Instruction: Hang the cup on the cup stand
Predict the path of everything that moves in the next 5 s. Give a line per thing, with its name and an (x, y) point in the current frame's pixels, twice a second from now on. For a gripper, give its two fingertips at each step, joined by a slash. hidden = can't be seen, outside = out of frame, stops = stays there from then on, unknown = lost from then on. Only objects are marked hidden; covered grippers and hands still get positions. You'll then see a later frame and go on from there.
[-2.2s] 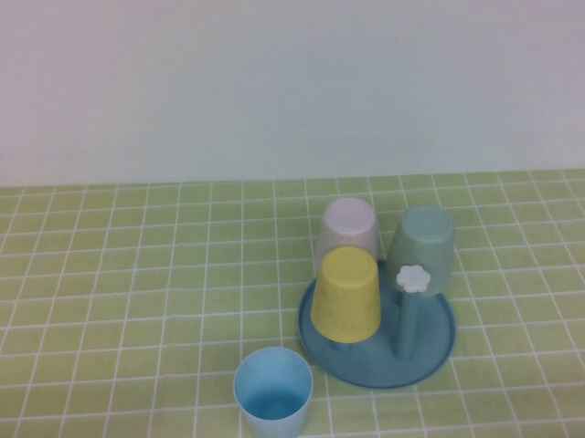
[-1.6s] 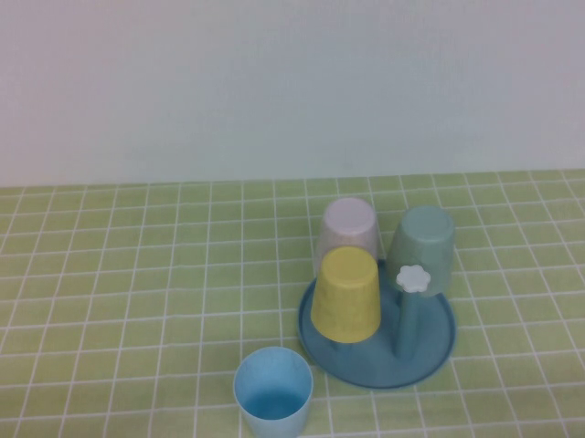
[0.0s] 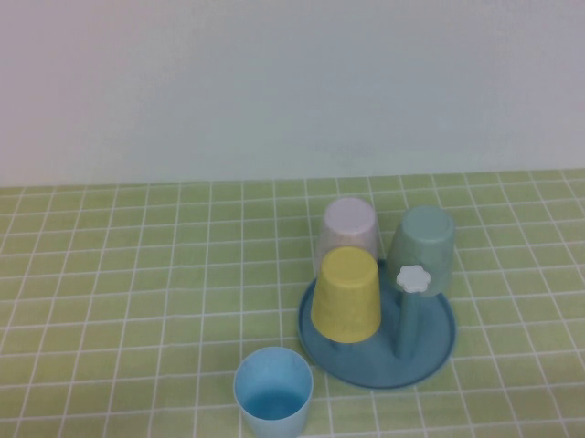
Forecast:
light blue plastic cup: (273, 393) (273, 393) (273, 393) (273, 393) (273, 393) (273, 393) (273, 393) (273, 393) (270, 393) (267, 388) (416, 283)
robot's left gripper: outside outside outside outside outside outside (120, 330)/(146, 333) (211, 331)/(239, 343) (227, 357)/(251, 372) (248, 364)/(250, 365) (380, 267)/(381, 267)

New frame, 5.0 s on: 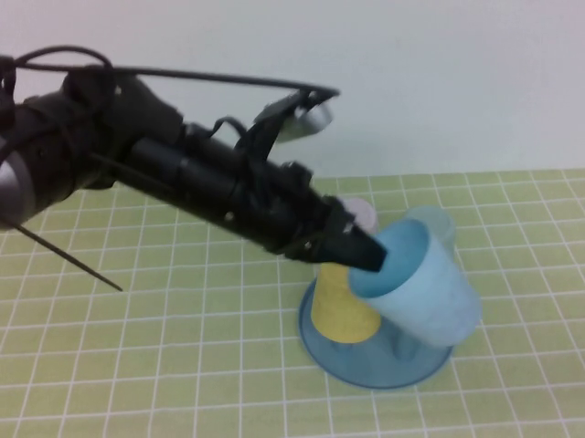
light blue plastic cup: (416, 283) (532, 317) (580, 347) (581, 357) (580, 357) hidden hidden hidden (576, 255) (570, 176) hidden
robot's left gripper: (380, 267)/(381, 267) (574, 293)/(575, 293) outside outside (546, 274)/(579, 303) outside outside outside outside outside outside

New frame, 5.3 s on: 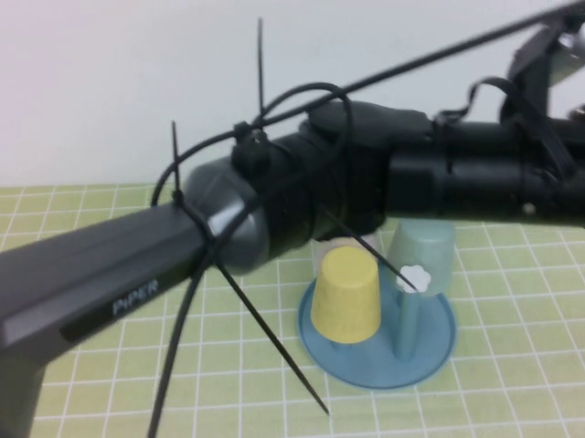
light blue plastic cup: hidden hidden hidden hidden hidden hidden (532, 236) (483, 242) (440, 260) (423, 285) (420, 292)
robot's left gripper: outside outside outside outside outside (487, 203)/(487, 203) (314, 201)/(314, 201) (236, 271)/(236, 271) (211, 267)/(211, 267) (211, 271)/(211, 271) (199, 265)/(199, 265)
robot's right gripper: outside outside outside outside outside outside (570, 196)/outside (448, 215)/(478, 191) (415, 234)/(445, 208) (396, 276)/(423, 245) (395, 282)/(424, 247)

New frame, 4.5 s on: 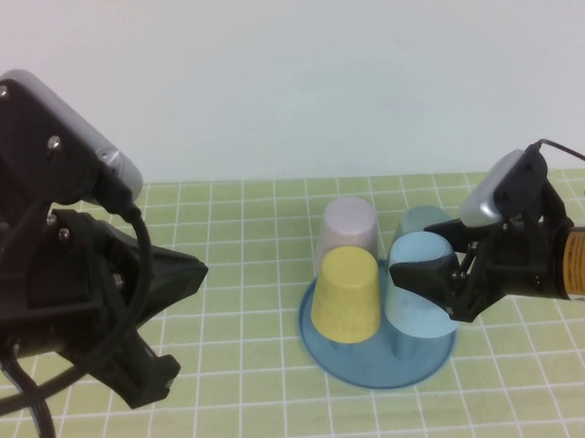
light blue plastic cup: (423, 285) (420, 292) (417, 299) stops
robot's left gripper: (211, 271)/(211, 271) (199, 265)/(199, 265) (196, 275)/(196, 275) (168, 274)/(168, 274) (79, 262)/(79, 262) outside outside outside outside outside outside
robot's right gripper: (396, 276)/(423, 245) (395, 282)/(424, 247) (398, 264)/(428, 229) (480, 196)/(480, 195) outside outside outside outside outside outside outside

